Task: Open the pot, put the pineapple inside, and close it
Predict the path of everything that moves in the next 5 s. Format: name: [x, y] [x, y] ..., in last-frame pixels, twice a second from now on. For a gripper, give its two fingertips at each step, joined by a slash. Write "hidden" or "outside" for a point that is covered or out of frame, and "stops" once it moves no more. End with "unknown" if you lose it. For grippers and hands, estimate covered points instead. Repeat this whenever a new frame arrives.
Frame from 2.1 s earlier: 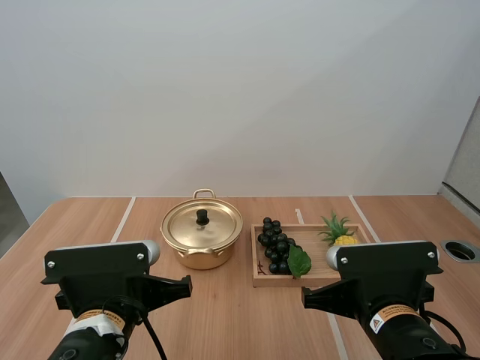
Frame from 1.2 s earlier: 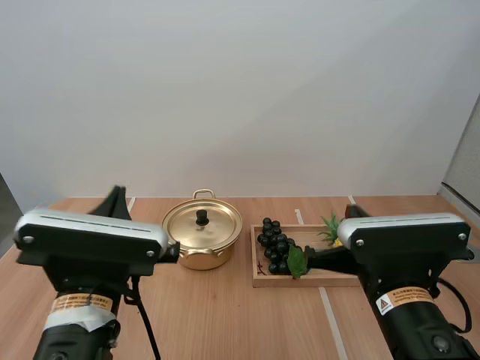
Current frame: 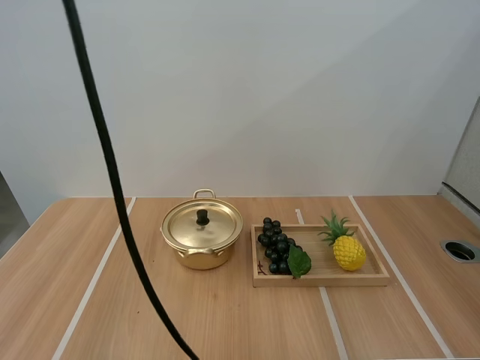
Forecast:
gold pot lid with black knob: [202, 223] [202, 223] [202, 223] [202, 223] [202, 223] [202, 223] [202, 223] [202, 223] [202, 223] [203, 202] [201, 146]
robot's left gripper: outside outside [179, 95]/[179, 95] [186, 172]/[186, 172] [185, 199]/[210, 202] [192, 215]/[217, 222] [191, 207]/[214, 215] [195, 212]/[217, 220] [203, 215]/[213, 218] [205, 203]/[215, 206] [202, 134]/[213, 139]
robot's right gripper: outside [390, 21]/[390, 21] [358, 119]/[358, 119] [355, 175]/[355, 175] [356, 190]/[356, 190] [356, 190]/[356, 190] [353, 191]/[353, 191] [351, 191]/[351, 191] [351, 191]/[351, 191] [363, 199]/[363, 199] [345, 231]/[374, 221]

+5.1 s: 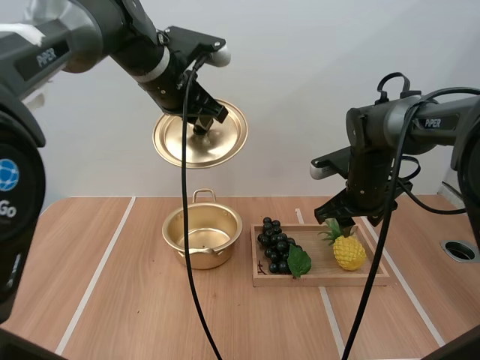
toy pineapple: [344, 245] [345, 244] [346, 243] [347, 244] [348, 246] [349, 247] [348, 189] [313, 106] [262, 129] [208, 181] [205, 199]
robot's left gripper: [201, 121]/[212, 126] [191, 33]/[205, 41] outside outside outside outside outside outside outside outside outside
robot's right gripper: [344, 231]/[373, 221] [336, 235]/[364, 225] [334, 253]/[361, 243] [338, 256]/[364, 245] [336, 269]/[367, 255] [337, 268]/[365, 256] [337, 216]/[366, 205] [301, 114]/[332, 106] [220, 159]/[244, 146] [202, 203]/[223, 187] [191, 225]/[211, 210]

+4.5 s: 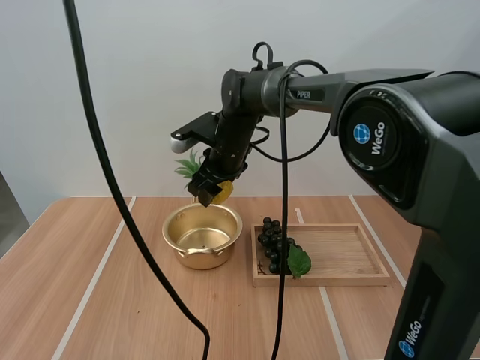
toy pineapple: [208, 181] [205, 199] [203, 218] [206, 227] [206, 230] [205, 233] stops
robot's right gripper: [202, 203]/[223, 187] [191, 225]/[211, 210] [194, 241]/[213, 226] [203, 247]/[221, 231] [204, 255]/[223, 239] [203, 257]/[221, 241] [202, 254]/[223, 237] [202, 251]/[223, 233] [197, 188]/[220, 170] [226, 140]/[250, 119] [328, 67]/[328, 67]

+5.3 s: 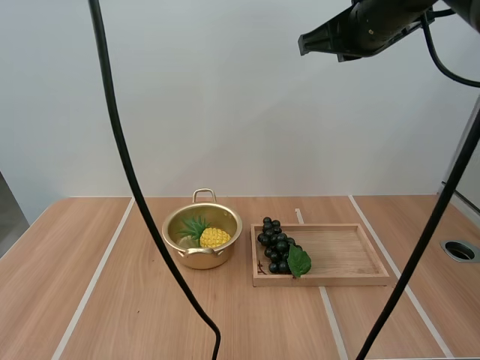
gold pot lid with black knob: hidden hidden [190, 76] [196, 153] [199, 190] [198, 211] [198, 221] [199, 223] stops
robot's left gripper: outside outside [188, 70]/[202, 75] [195, 141]/[207, 146] [199, 180]/[210, 183] [199, 199]/[209, 202] [199, 210]/[209, 213] [200, 212]/[210, 215] [202, 215]/[212, 218] [193, 202]/[220, 212] [188, 100]/[212, 110]
robot's right gripper: [344, 51]/[344, 51] [354, 122]/[354, 122] [355, 144]/[355, 144] [355, 151]/[355, 151] [354, 154]/[354, 154] [354, 154]/[354, 154] [354, 154]/[354, 154] [354, 154]/[354, 154] [354, 154]/[354, 154] [355, 154]/[355, 154] [361, 138]/[361, 138]

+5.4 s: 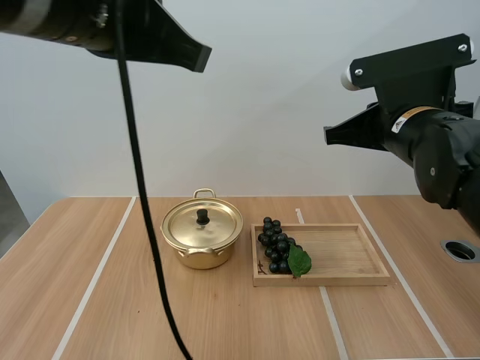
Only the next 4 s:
robot's left gripper: [165, 30]/[165, 30] [85, 53]/[85, 53] [114, 140]/[114, 140] [155, 229]/[155, 229] [151, 258]/[151, 258] [150, 258]/[150, 258] [141, 257]/[141, 257] stops
robot's right gripper: [376, 110]/[376, 110] [383, 82]/[383, 82] [358, 108]/[358, 108] [389, 179]/[389, 179] [348, 254]/[348, 254] [347, 268]/[347, 268] [347, 268]/[347, 268] [343, 268]/[343, 268] [335, 268]/[335, 268]

